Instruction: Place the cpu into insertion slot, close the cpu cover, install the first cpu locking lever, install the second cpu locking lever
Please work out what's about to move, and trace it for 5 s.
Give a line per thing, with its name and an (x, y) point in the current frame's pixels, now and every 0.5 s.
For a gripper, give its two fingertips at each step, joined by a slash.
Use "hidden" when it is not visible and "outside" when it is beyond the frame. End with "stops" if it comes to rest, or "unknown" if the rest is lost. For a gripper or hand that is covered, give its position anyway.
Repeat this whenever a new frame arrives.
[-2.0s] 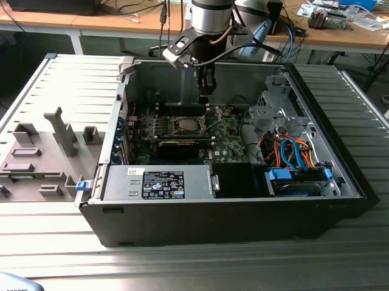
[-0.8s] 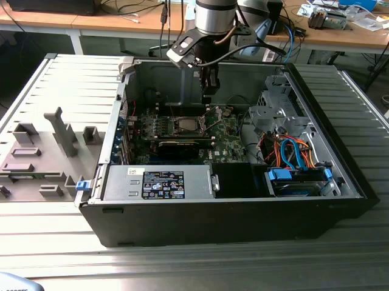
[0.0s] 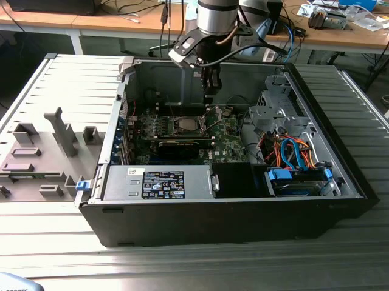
gripper: (207, 105)/(207, 105) (209, 105)/(209, 105) (211, 105)/(211, 105) (213, 105)/(213, 105) (213, 105)/(213, 105) (215, 105)/(215, 105) (216, 106)/(216, 106) (217, 106)/(217, 106) (218, 106)/(218, 106) (220, 106)/(220, 106) (223, 107)/(223, 107)

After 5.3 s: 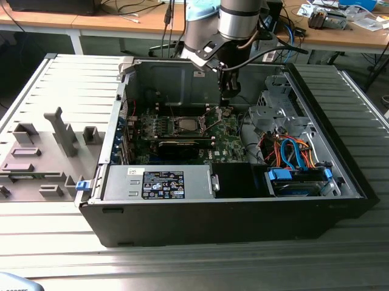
gripper: (223, 107)/(223, 107) (223, 107)/(223, 107) (224, 108)/(224, 107) (224, 108)/(224, 108) (225, 108)/(225, 108) (227, 111)/(227, 111) (228, 113)/(228, 112) (229, 114)/(229, 114) (229, 115)/(229, 115) stops

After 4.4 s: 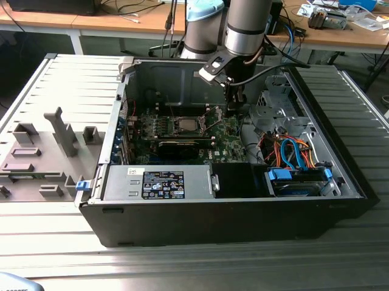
metal CPU socket cover: (211, 118) (211, 118) (211, 117) (208, 117) (206, 116) (204, 115) (202, 115) (201, 115) (193, 120) (189, 123) (189, 123)
gripper: (229, 116)/(228, 116) (227, 117)/(227, 116) (223, 116)/(223, 116) (218, 116)/(218, 116) (214, 116)/(214, 116) (211, 116)/(211, 116) (209, 116)/(209, 116) (206, 116)/(206, 116) (205, 116)/(205, 116) stops

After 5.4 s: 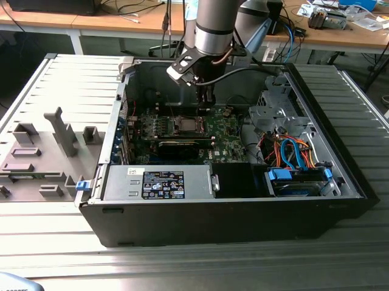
gripper: (201, 116)/(201, 116) (199, 117)/(199, 116) (198, 117)/(198, 117) (195, 118)/(195, 118) (192, 119)/(192, 119) (189, 121)/(189, 121) (186, 123)/(186, 123) (184, 124)/(184, 124) (183, 125)/(183, 125) stops

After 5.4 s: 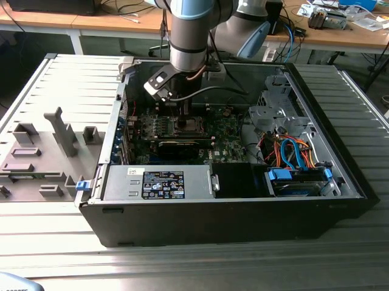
gripper: (182, 127)/(182, 127) (182, 127)/(182, 127) (182, 127)/(182, 127) (184, 127)/(184, 127) (185, 127)/(185, 127) (186, 125)/(186, 125) (188, 125)/(188, 125) (189, 122)/(189, 122) (189, 118)/(189, 117) stops

